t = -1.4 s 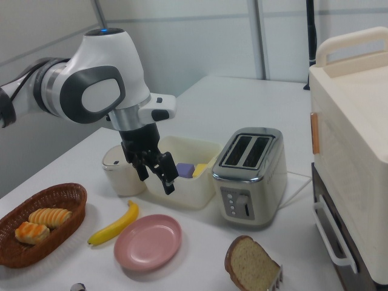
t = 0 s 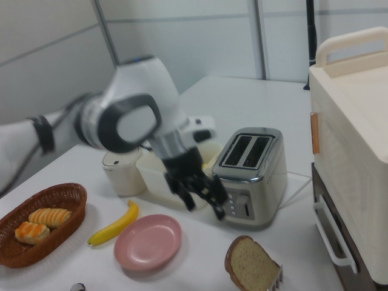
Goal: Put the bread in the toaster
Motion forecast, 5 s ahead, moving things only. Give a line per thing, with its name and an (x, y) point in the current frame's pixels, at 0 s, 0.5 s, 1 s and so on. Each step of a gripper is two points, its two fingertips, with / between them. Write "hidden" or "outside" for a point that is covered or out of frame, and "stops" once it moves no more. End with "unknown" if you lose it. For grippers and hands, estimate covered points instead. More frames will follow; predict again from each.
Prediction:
slice of bread: (253, 267) (253, 267) (253, 267) (251, 253) (250, 240) (248, 225) (222, 177) (230, 164) (236, 150) (236, 142) (236, 133)
gripper: (220, 216)/(193, 208) (247, 241)/(220, 236) (252, 250)/(226, 245) (244, 252)/(236, 250) (247, 239)/(244, 238) (236, 205)/(234, 205) (211, 161)/(209, 161) (215, 152)/(213, 152) (223, 134)/(221, 133) (220, 116)/(217, 114) (227, 115)/(225, 114)

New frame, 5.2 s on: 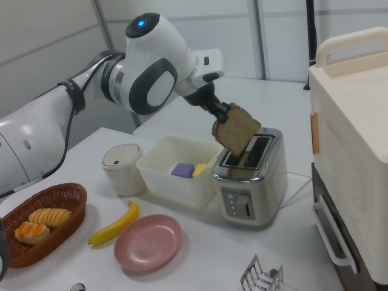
slice of bread: (236, 129) (225, 144) (229, 145) (230, 145) (230, 144) (230, 144) (232, 146) (234, 149) stops
gripper: (225, 120)/(223, 119) (211, 136)/(209, 135) (221, 134)/(203, 126) (227, 127)/(204, 115) (227, 132)/(204, 123) (219, 145)/(197, 138) (251, 140)/(229, 132) (253, 137)/(231, 129) (202, 157)/(182, 144) (189, 182)/(168, 166) (185, 183)/(164, 168)

